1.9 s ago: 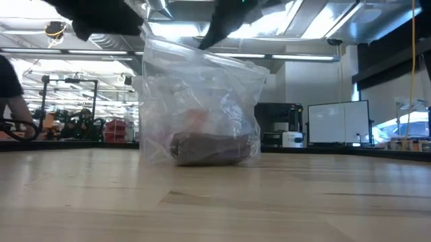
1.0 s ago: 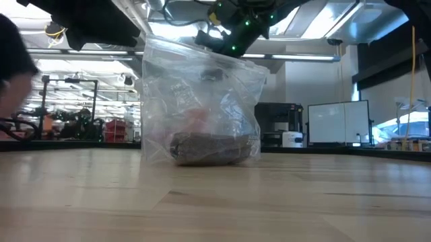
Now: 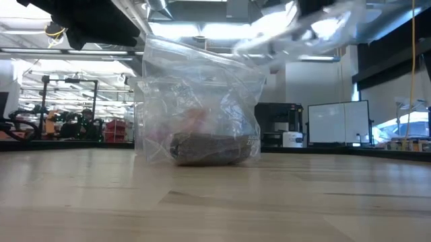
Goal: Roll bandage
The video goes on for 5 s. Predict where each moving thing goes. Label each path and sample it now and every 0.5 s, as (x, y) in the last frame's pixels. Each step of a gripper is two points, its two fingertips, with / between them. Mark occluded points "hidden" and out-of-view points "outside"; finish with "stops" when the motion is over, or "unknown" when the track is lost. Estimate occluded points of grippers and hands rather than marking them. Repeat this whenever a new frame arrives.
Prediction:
clear zip bag with dark bandage roll: (201, 106) (201, 106) (201, 106) (201, 106) (201, 106) (202, 107) (197, 26) (197, 77) (195, 85) (193, 92) (191, 98)
clear lid with black handle: (301, 37) (319, 97) (337, 158) stops
robot's left gripper: (137, 50)/(140, 43) (137, 50)/(140, 43) (137, 50)/(140, 43) (137, 50)/(140, 43) (137, 50)/(140, 43) (138, 50)/(140, 43) outside (155, 11)/(160, 14) (174, 43)/(179, 43) (177, 101)/(180, 103) (176, 107)/(179, 110)
robot's right gripper: (289, 38)/(289, 38) (325, 90)/(326, 90) (324, 123)/(324, 121) (283, 71)/(277, 79) (261, 90)/(253, 98) (243, 82)/(243, 83) outside (217, 52)/(217, 52) (214, 86)/(215, 86) (216, 97)/(217, 98) (199, 67)/(201, 70)

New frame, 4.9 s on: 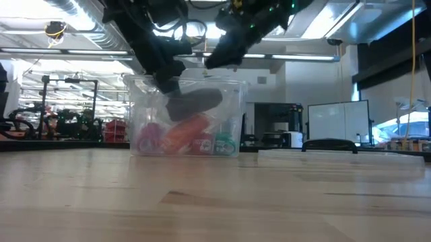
clear lid with black handle: (337, 158) (337, 158) (337, 158) (337, 158) (337, 158) (337, 158) (336, 154) (335, 133) (334, 113) (317, 86) (244, 43)
robot's left gripper: (176, 107)/(179, 110) (178, 105)/(180, 108) (179, 85)/(182, 87) (167, 111)/(170, 113) (169, 110)/(172, 112) (179, 84)/(181, 85) (174, 73)/(177, 73) (174, 72)/(177, 72) (175, 69)/(177, 68) (150, 41)/(152, 38) (144, 41)/(147, 39)
robot's right gripper: (207, 64)/(208, 67) (196, 109)/(198, 110) (197, 111)/(199, 112) (195, 110)/(197, 111) (199, 70)/(202, 76) (273, 33)/(268, 46) (326, 124)/(324, 124) (328, 147)/(327, 147) (325, 147)/(325, 147) (318, 83)/(318, 83) (242, 41)/(243, 41)

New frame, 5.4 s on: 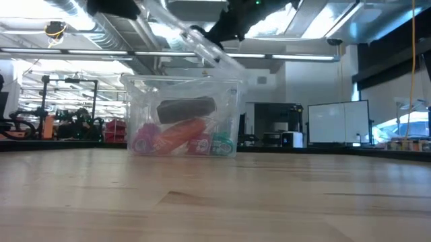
clear zip bag with dark bandage roll: (186, 104) (176, 104) (166, 104) (159, 103) (155, 103) (157, 102) (169, 105) (170, 105) (170, 105) (167, 103) (165, 101)
clear lid with black handle: (193, 39) (185, 47) (176, 55) (166, 63) (162, 70) (163, 73) (164, 70) (169, 72) (171, 78) (169, 76) (164, 69)
clear plastic bin: (182, 116) (173, 116) (164, 115) (156, 115) (152, 114) (154, 113) (168, 115) (169, 115) (169, 115) (166, 114) (163, 112)
bag of colourful bandage rolls: (182, 136) (172, 136) (163, 136) (156, 135) (152, 135) (154, 134) (167, 136) (168, 136) (168, 136) (165, 135) (162, 135)
robot's left gripper: (138, 26)/(141, 23) (138, 23)/(142, 19) (129, 21)/(132, 19) (121, 27)/(123, 24) (84, 54)/(86, 53) (85, 91)/(85, 92) (104, 95)/(105, 96) (96, 78)/(96, 75) (96, 68)/(96, 64) (102, 65)/(102, 60) (104, 64)/(104, 61)
robot's right gripper: (204, 40)/(205, 41) (196, 59)/(196, 60) (181, 49)/(182, 50) (168, 65)/(169, 65) (166, 69)/(166, 69) (166, 69)/(167, 69) (165, 65)/(166, 65) (170, 80)/(171, 79) (175, 78)/(176, 77) (173, 75)/(173, 75) (167, 70)/(167, 71)

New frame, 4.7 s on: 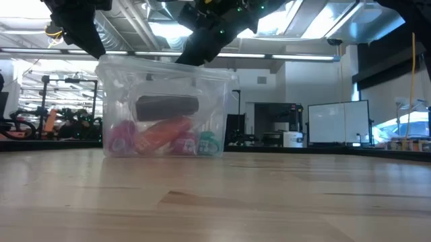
clear zip bag with dark bandage roll: (166, 101) (163, 100) (162, 99) (160, 99) (157, 98) (157, 98) (154, 99) (158, 99) (164, 100) stops
clear lid with black handle: (167, 73) (163, 67) (160, 65) (159, 68) (155, 67) (155, 66) (153, 67) (157, 68) (161, 69) stops
clear plastic bin: (164, 113) (161, 111) (160, 110) (158, 110) (155, 109) (155, 109) (152, 109) (156, 110) (161, 110) stops
bag of colourful bandage rolls: (164, 135) (161, 135) (159, 134) (158, 134) (154, 134) (154, 134) (152, 134) (155, 135) (160, 135) stops
robot's left gripper: (103, 65)/(103, 61) (107, 62)/(107, 58) (108, 62)/(109, 58) (109, 61)/(110, 57) (110, 61)/(111, 56) (115, 61)/(117, 57) (109, 87)/(113, 86) (116, 77)/(119, 76) (140, 26)/(140, 23) (126, 13)/(126, 13) (120, 29)/(120, 29)
robot's right gripper: (169, 72)/(169, 72) (165, 69)/(166, 69) (165, 59)/(166, 60) (163, 67)/(163, 67) (157, 72)/(158, 72) (170, 47)/(170, 51) (202, 72)/(200, 79) (203, 82)/(203, 85) (244, 34)/(243, 38) (285, 37)/(284, 39) (310, 46)/(310, 46)

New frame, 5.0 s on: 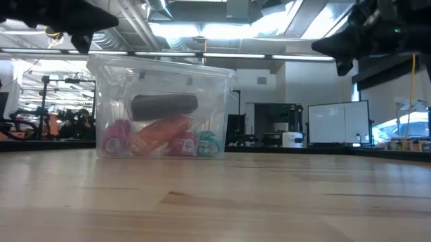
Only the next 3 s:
robot's left gripper: (120, 29)/(120, 29) (106, 37)/(106, 37) (107, 51)/(107, 51) (109, 57)/(109, 57) stops
robot's right gripper: (310, 46)/(310, 46) (324, 59)/(324, 59) (329, 71)/(329, 71) stops

